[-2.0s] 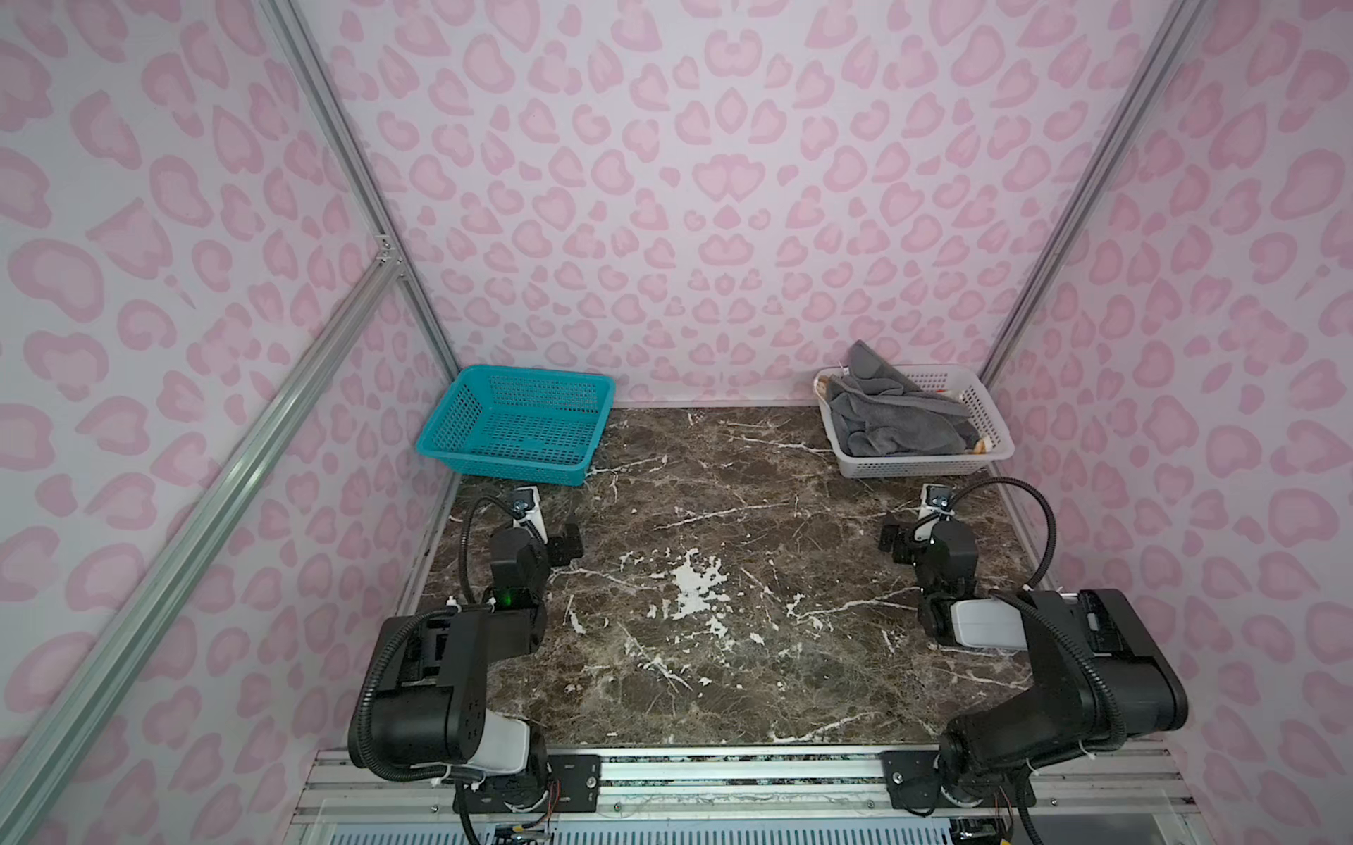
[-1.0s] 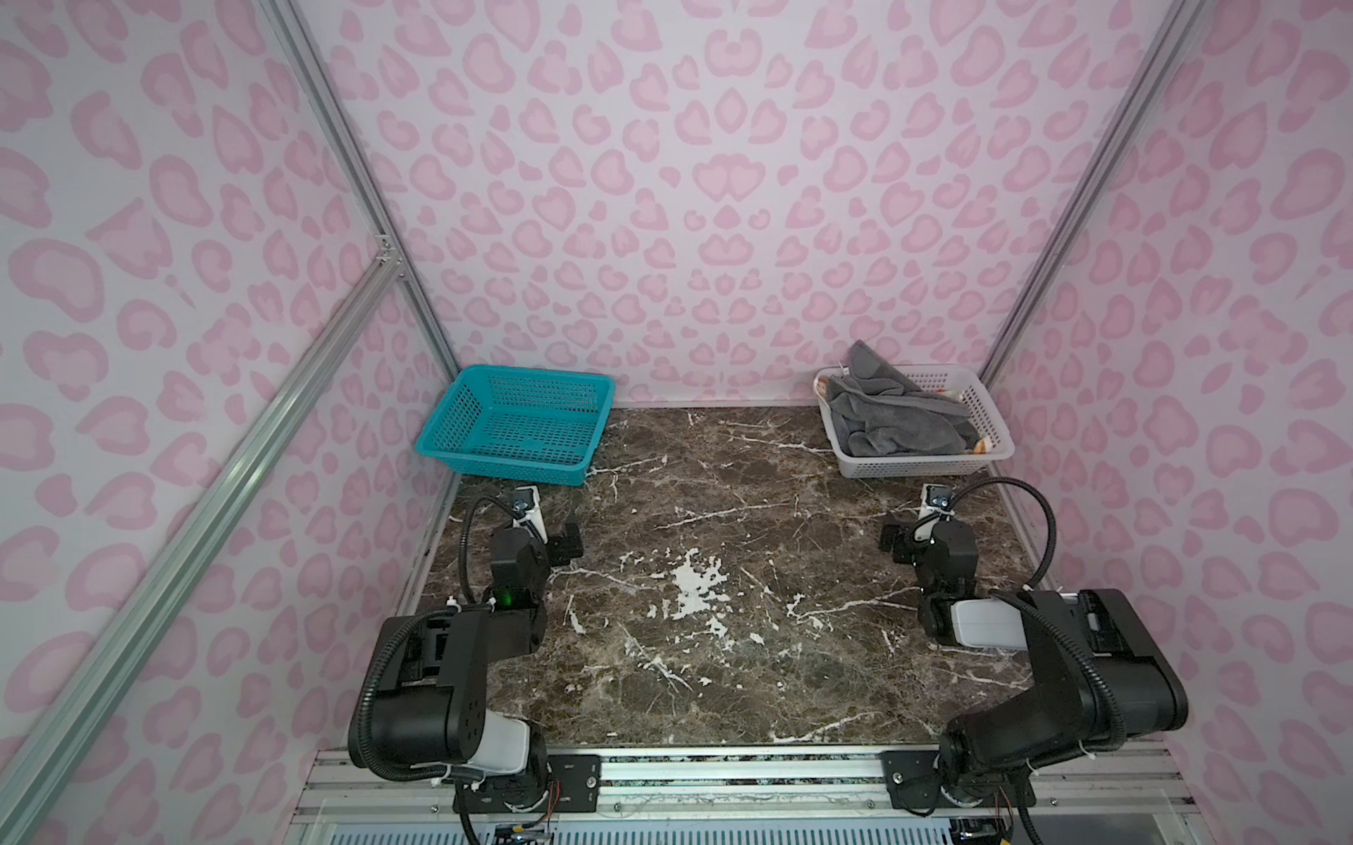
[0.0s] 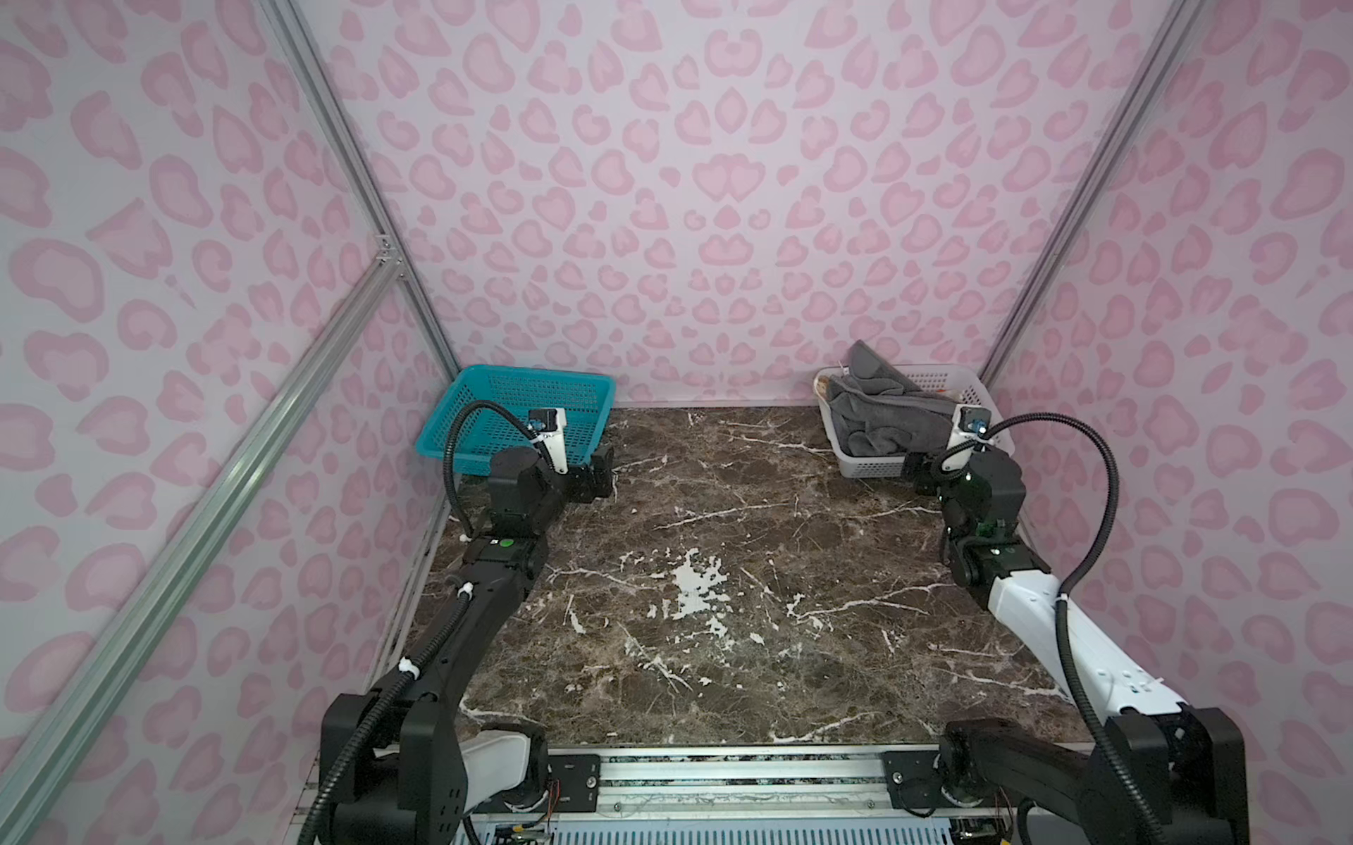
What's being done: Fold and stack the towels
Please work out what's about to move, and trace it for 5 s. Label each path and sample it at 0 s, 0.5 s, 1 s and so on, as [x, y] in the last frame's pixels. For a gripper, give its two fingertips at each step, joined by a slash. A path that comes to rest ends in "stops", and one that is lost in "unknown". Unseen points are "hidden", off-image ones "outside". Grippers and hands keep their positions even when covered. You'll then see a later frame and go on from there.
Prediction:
grey towel: [894, 412] [894, 412] [894, 412] [894, 412] [890, 411] [885, 404] [859, 397] [843, 427] [838, 455] stops
robot's left gripper: [560, 447]/[611, 449] [582, 459]/[633, 466] [595, 478]/[644, 485] [598, 485]/[647, 491] [604, 482]/[652, 488] [633, 447]/[678, 457] [660, 434]/[701, 451] [693, 433]/[730, 459] [756, 418]/[788, 453] [780, 426]/[804, 455] [786, 453]/[788, 455]
robot's right gripper: [913, 437]/[972, 441] [875, 397]/[925, 394] [843, 384]/[887, 378] [839, 388]/[867, 383] [864, 366]/[866, 366] [858, 334]/[859, 333] [826, 300]/[827, 299] [815, 360]/[817, 359] [820, 401]/[822, 400] [791, 416]/[792, 415] [801, 411]/[815, 405]

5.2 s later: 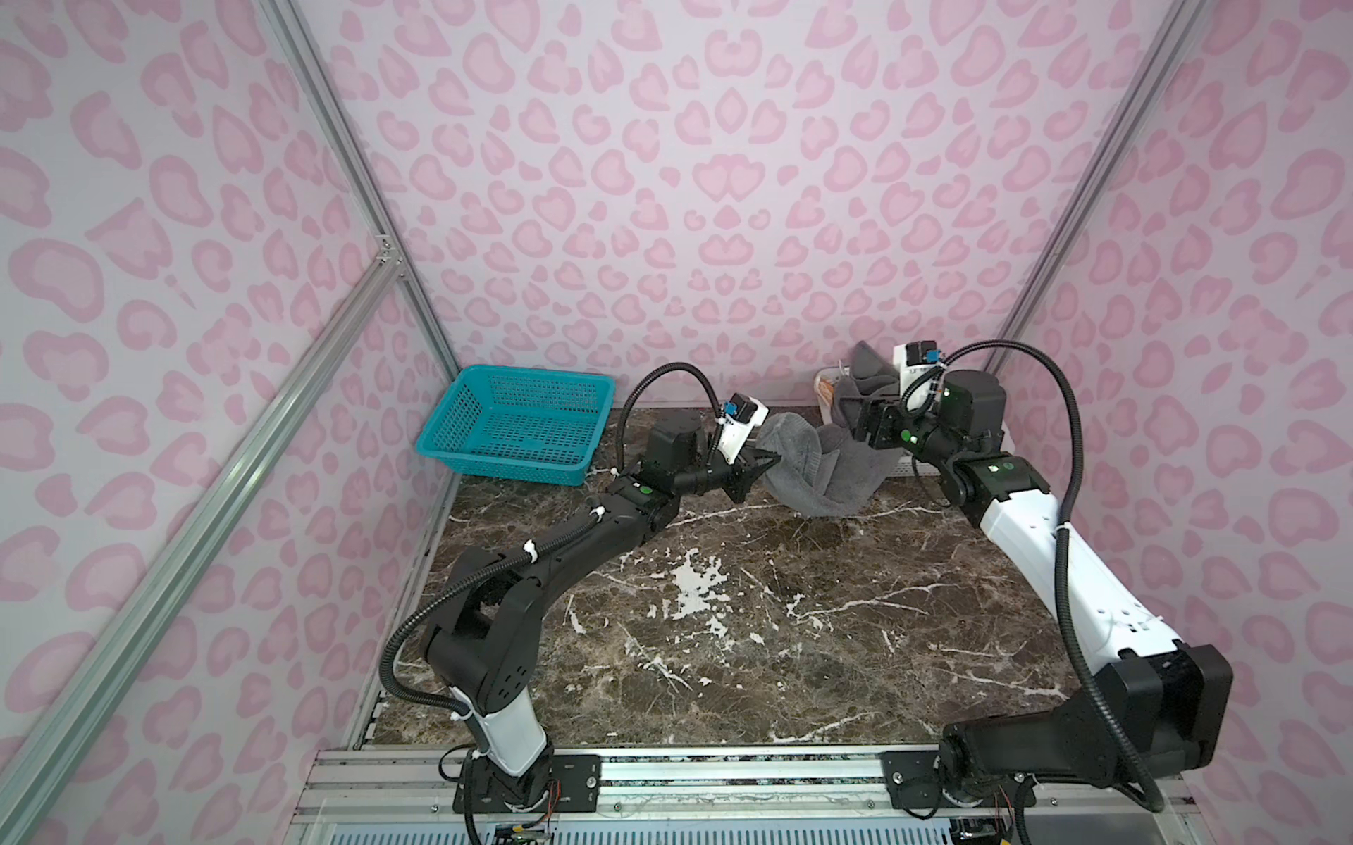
grey towel: [833, 448] [830, 448] [829, 448] [812, 444] [774, 491] [764, 510] [762, 520] stops
robot's left gripper: [779, 455]/[780, 457] [766, 467]/[767, 468] [764, 468]/[765, 469] [744, 437]/[746, 439] [696, 439]/[698, 441] [678, 478]/[680, 479] [670, 491]/[671, 493] [667, 491]/[669, 492] [666, 491]/[667, 492] [667, 494]/[669, 495] [683, 439]/[685, 441]
robot's right gripper: [841, 401]/[879, 399] [859, 396]/[904, 406] [865, 435]/[885, 442] [865, 385]/[867, 386] [776, 474]/[785, 472] [760, 508]/[789, 493] [697, 515]/[718, 491] [675, 503]/[692, 479] [685, 519]/[703, 493] [681, 482]/[686, 477] [740, 423]/[741, 422]

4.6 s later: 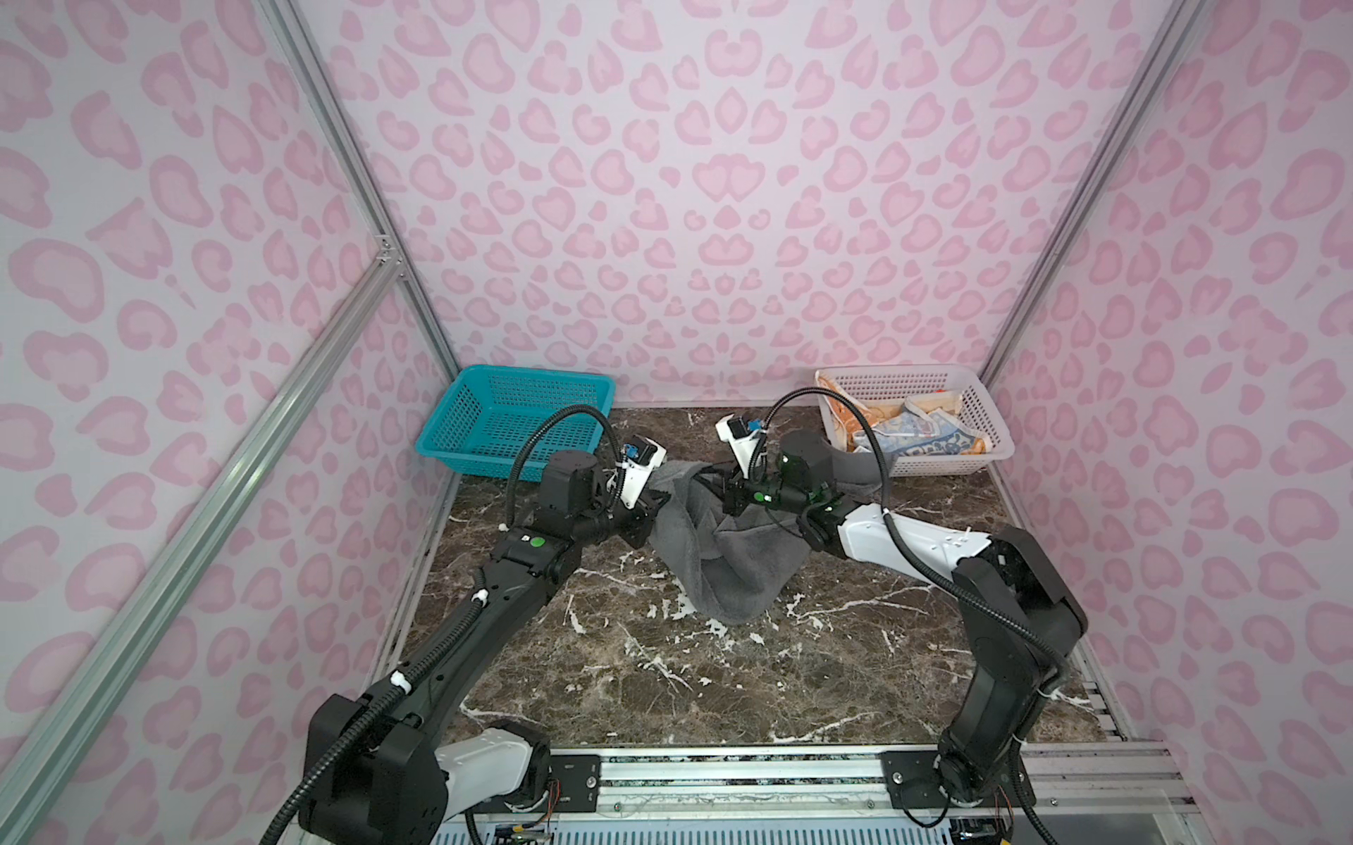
robot's left gripper: [667, 494]/[669, 495] [689, 418]/[690, 419] [658, 485]/[659, 486] [645, 500]/[647, 501] [640, 502]/[642, 503] [640, 503]/[642, 504] [641, 502]/[642, 502] [641, 504]/[643, 504] [646, 500]/[654, 503] [660, 500]/[666, 503] [648, 501]/[649, 501]
robot's right gripper: [693, 471]/[694, 469] [751, 410]/[752, 408] [718, 487]/[719, 486] [739, 515]/[761, 494] [764, 576]/[777, 552] [755, 584]/[765, 553] [762, 587]/[768, 562] [768, 555]/[768, 553] [774, 549]/[775, 547] [775, 533]/[775, 531] [773, 510]/[774, 509]

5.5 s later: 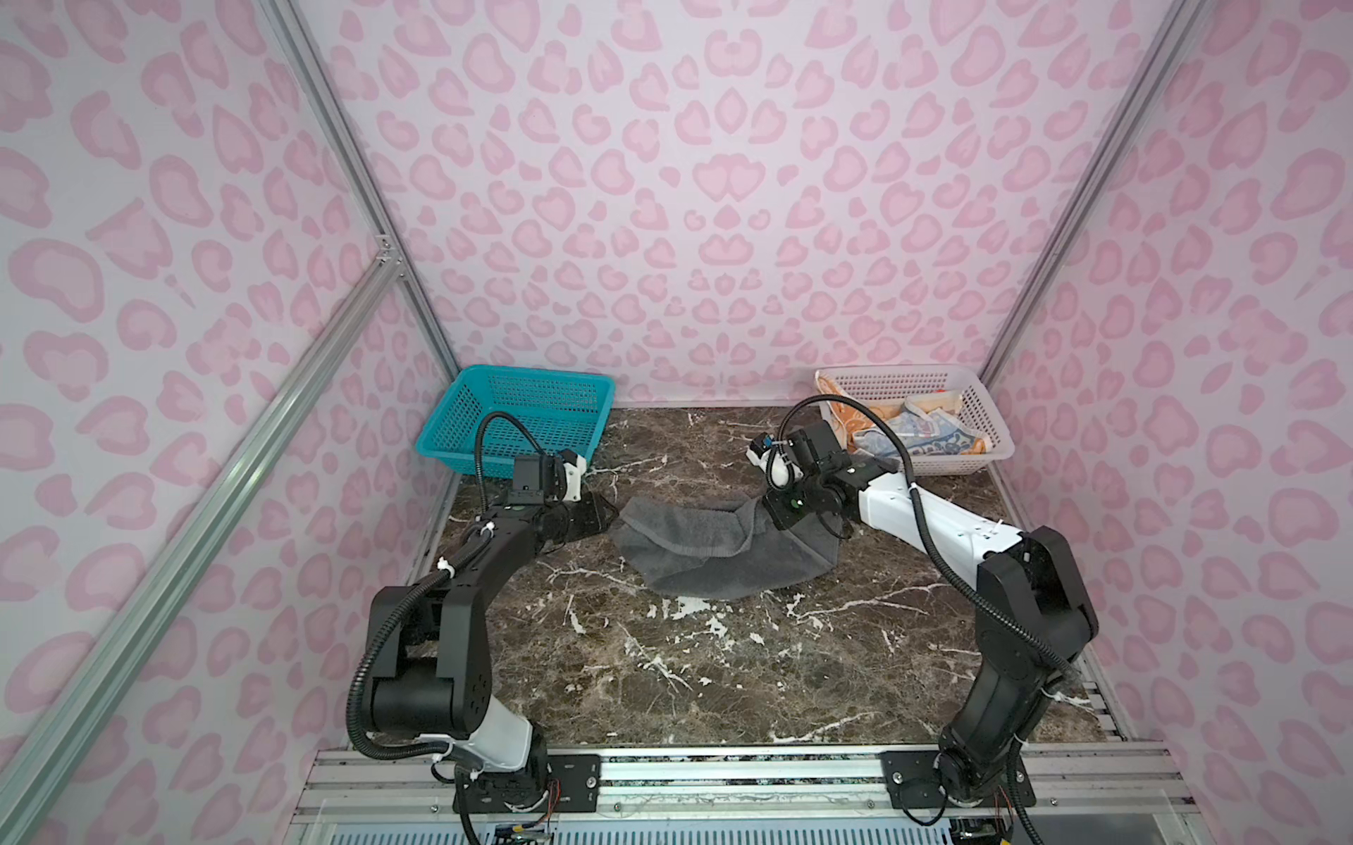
grey towel: [746, 534] [746, 534] [746, 534] [746, 534] [746, 534] [741, 528] [737, 493] [733, 443] [709, 410] [704, 402] [723, 429]
robot's left gripper: [605, 517]/[619, 512] [613, 516]/[628, 505] [630, 514]/[645, 501] [627, 522]/[644, 509] [634, 517]/[651, 506] [644, 503]/[645, 503] [611, 392]/[613, 391] [560, 351]/[562, 352] [603, 307]/[605, 307] [593, 248]/[595, 249] [554, 279]/[557, 281]
robot's right gripper: [765, 504]/[766, 503] [760, 500]/[761, 499] [761, 498]/[762, 497] [763, 498]/[764, 497] [763, 498]/[764, 497] [773, 490]/[774, 489] [821, 416]/[823, 415] [897, 388]/[899, 387] [851, 326]/[853, 325] [850, 273]/[852, 272] [950, 290]/[953, 288]

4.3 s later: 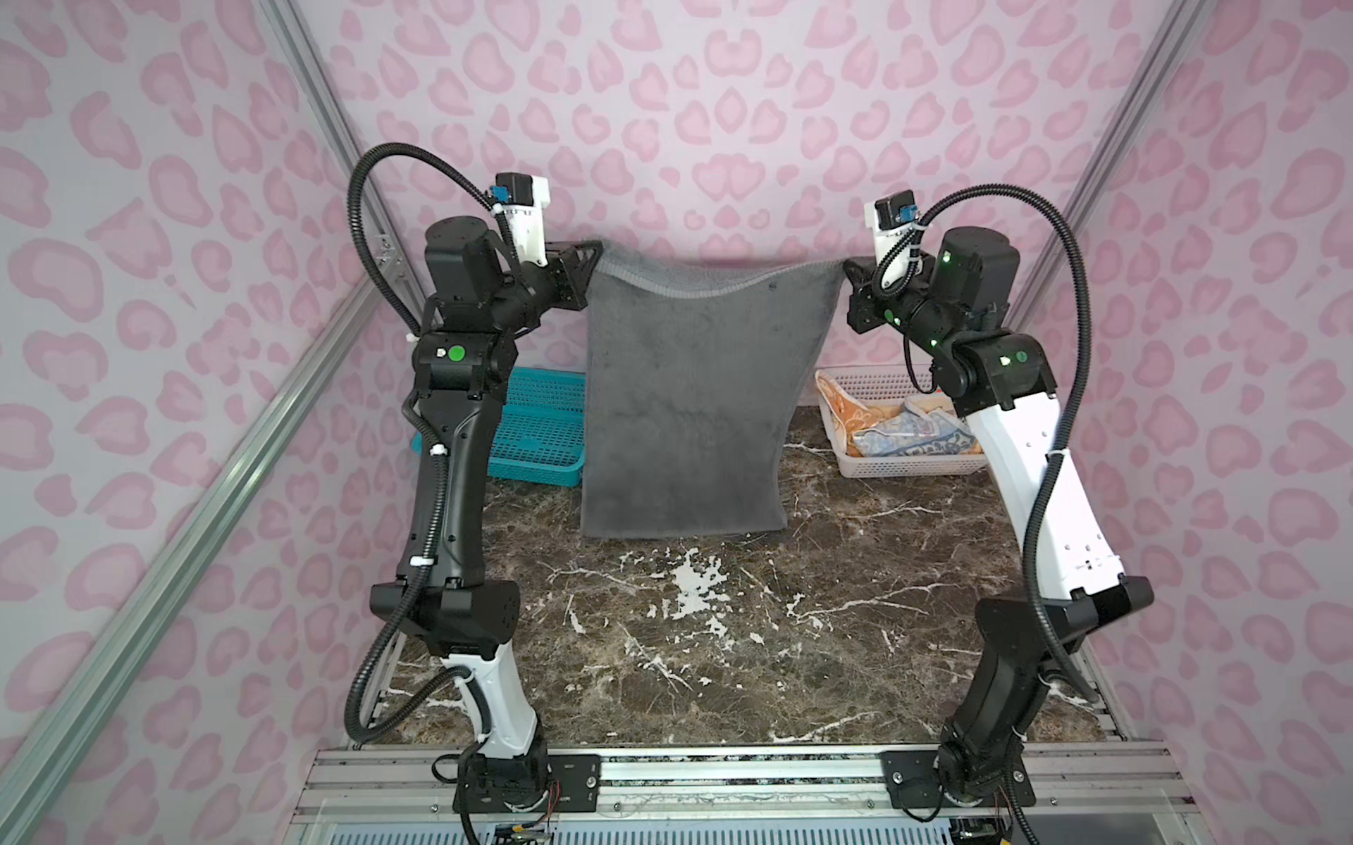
grey towel: [696, 391] [715, 418] [728, 444] [714, 466] [706, 510] [706, 525] stops
robot's left gripper: [598, 246]/[601, 246] [562, 286]/[566, 287] [587, 231]/[590, 232] [614, 291]/[616, 291] [621, 428]/[622, 428] [621, 493]/[623, 492] [621, 535]/[623, 535] [619, 571]/[621, 570] [594, 570]/[623, 556] [586, 602]/[611, 587] [605, 605]/[606, 604]
robot's right gripper: [844, 263]/[846, 262] [915, 306]/[917, 305] [926, 236]/[929, 235] [848, 293]/[849, 292] [806, 457]/[808, 456] [810, 514]/[811, 513] [804, 571]/[805, 570] [806, 597]/[815, 580] [810, 599]/[840, 591] [798, 611]/[826, 612] [787, 608]/[793, 609]

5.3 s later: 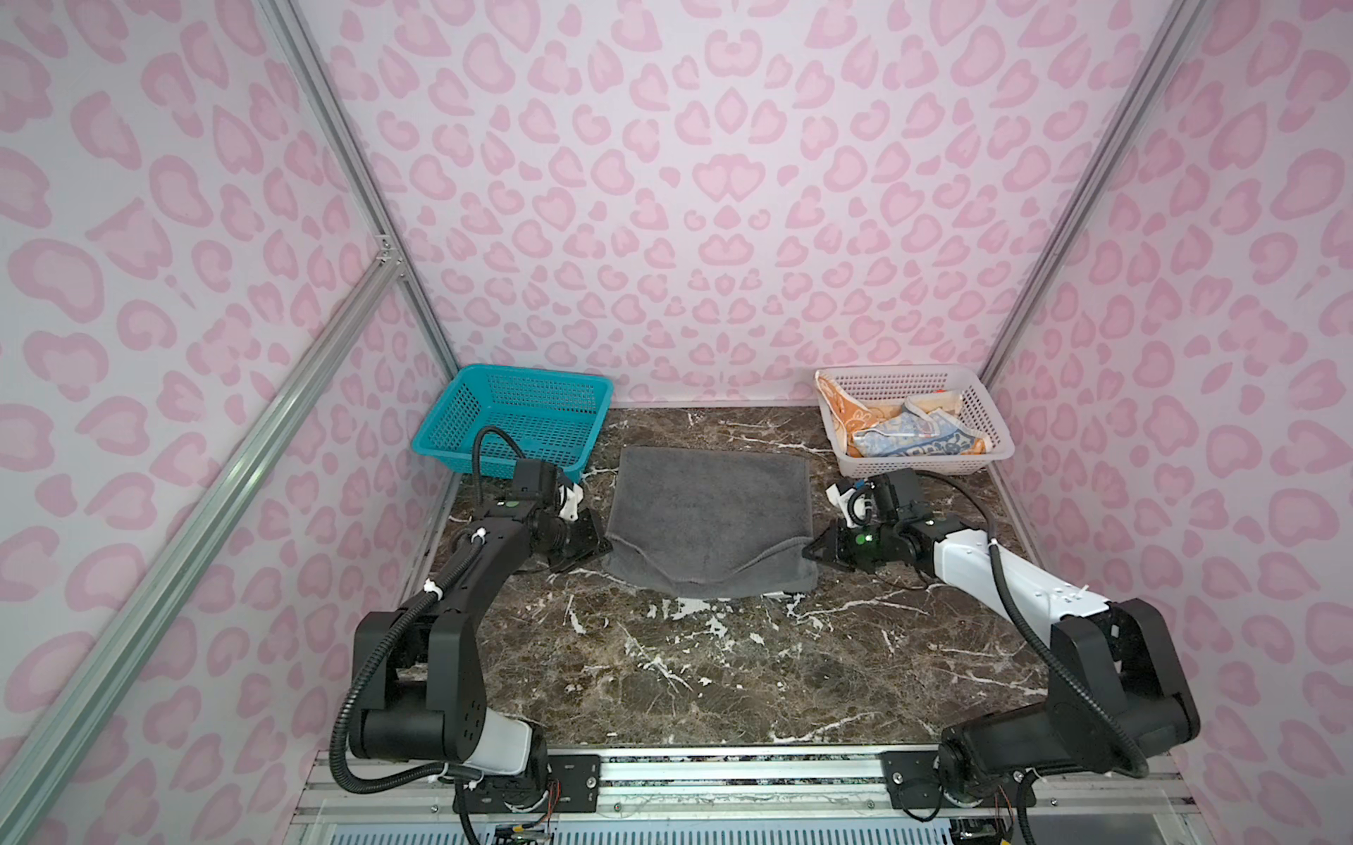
grey towel: [710, 522] [712, 527] [712, 530] [712, 528] [712, 526] [714, 531] [716, 527] [717, 534] [717, 547] [718, 560] [719, 568]
robot's left gripper: [610, 549]/[611, 548] [611, 550]/[616, 546] [607, 557]/[619, 549] [612, 567]/[623, 558] [621, 550]/[621, 549] [620, 563]/[621, 563] [620, 554]/[626, 549] [620, 587]/[629, 580] [622, 582]/[623, 581] [613, 621]/[622, 613] [601, 587]/[622, 571]
robot's right gripper: [803, 553]/[804, 554] [799, 545]/[814, 553] [806, 574]/[834, 575] [791, 624]/[819, 618] [789, 572]/[791, 572] [799, 597]/[800, 598] [797, 557]/[811, 564] [802, 593]/[818, 598] [808, 606]/[809, 606] [817, 634]/[840, 639] [816, 588]/[839, 595]

